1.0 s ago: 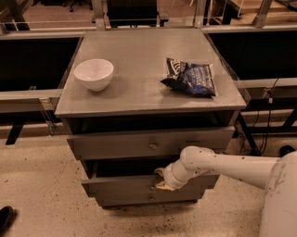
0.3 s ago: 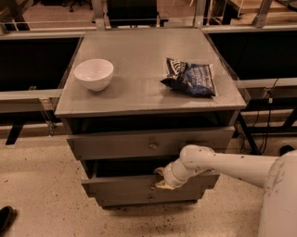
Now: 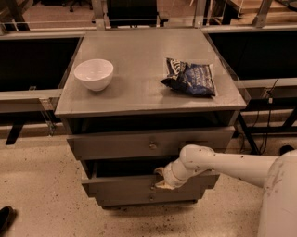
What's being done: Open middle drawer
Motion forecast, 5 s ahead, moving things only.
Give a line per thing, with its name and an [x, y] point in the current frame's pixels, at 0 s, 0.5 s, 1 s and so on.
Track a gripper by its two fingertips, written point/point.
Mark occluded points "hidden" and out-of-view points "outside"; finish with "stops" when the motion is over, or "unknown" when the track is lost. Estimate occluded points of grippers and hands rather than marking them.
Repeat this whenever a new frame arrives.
robot gripper: [154, 172]/[155, 185] [154, 171]/[155, 184] [154, 171]/[155, 184] [154, 171]/[155, 184] [154, 171]/[155, 184] [154, 171]/[155, 184] [154, 171]/[157, 195] [157, 167]/[167, 210] [160, 163]/[174, 217] [176, 163]/[192, 223] [185, 165]/[201, 227]

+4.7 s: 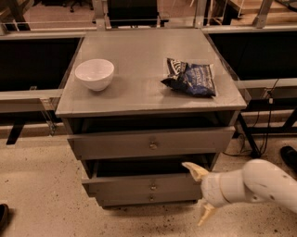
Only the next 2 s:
robot gripper: [182, 163]/[199, 225] [187, 165]/[202, 228] [190, 153]/[208, 214] [196, 130]/[215, 192] [205, 111]/[226, 178]

